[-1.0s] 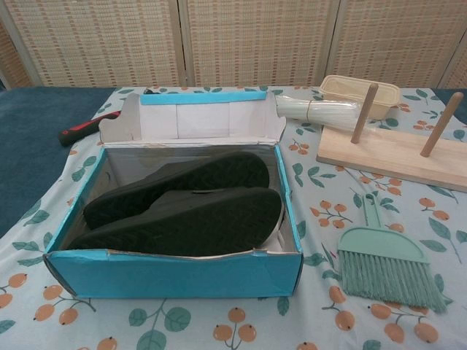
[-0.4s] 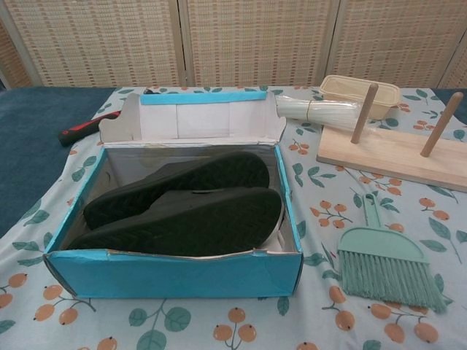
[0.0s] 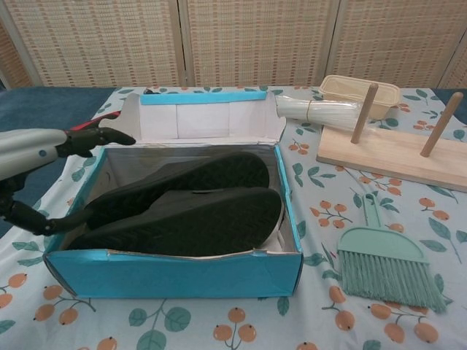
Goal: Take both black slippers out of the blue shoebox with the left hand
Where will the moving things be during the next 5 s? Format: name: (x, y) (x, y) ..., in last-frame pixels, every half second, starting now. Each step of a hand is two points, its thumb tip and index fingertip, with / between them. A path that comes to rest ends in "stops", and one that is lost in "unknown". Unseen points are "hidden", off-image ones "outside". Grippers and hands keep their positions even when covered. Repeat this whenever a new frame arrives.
black slipper: (179, 189) (179, 189) (179, 190) (181, 186) (189, 154) (111, 73) (27, 95) (23, 144) (20, 140) (16, 145) (16, 143)
black slipper: (184, 226) (184, 226) (185, 227) (189, 227) (207, 226) (198, 219) stops
blue shoebox: (182, 204) (182, 204) (183, 205) (186, 205) (204, 203) stops
left hand: (91, 213)/(135, 141) (112, 205)/(150, 143) (129, 213)/(163, 156) (139, 211)/(157, 180) (145, 166)/(157, 137) (64, 86)/(76, 51) outside outside outside (111, 114)/(132, 54) (172, 196)/(189, 139)

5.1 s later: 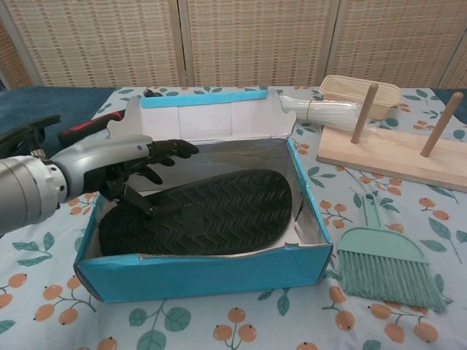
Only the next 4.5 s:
black slipper: (16, 143) (16, 143) (16, 143) (16, 143) (16, 143) (16, 143) (18, 146) (26, 156) (30, 164) (31, 166)
black slipper: (198, 219) (196, 229) (190, 247) (176, 217) (129, 137) (60, 80) (13, 108) (28, 166) (16, 196) (17, 224)
blue shoebox: (203, 203) (200, 211) (196, 229) (194, 229) stops
left hand: (180, 208)/(198, 151) (170, 237)/(189, 195) (178, 236)/(188, 212) (177, 193)/(188, 176) (131, 107)/(144, 93) (76, 44)/(91, 31) outside outside outside outside

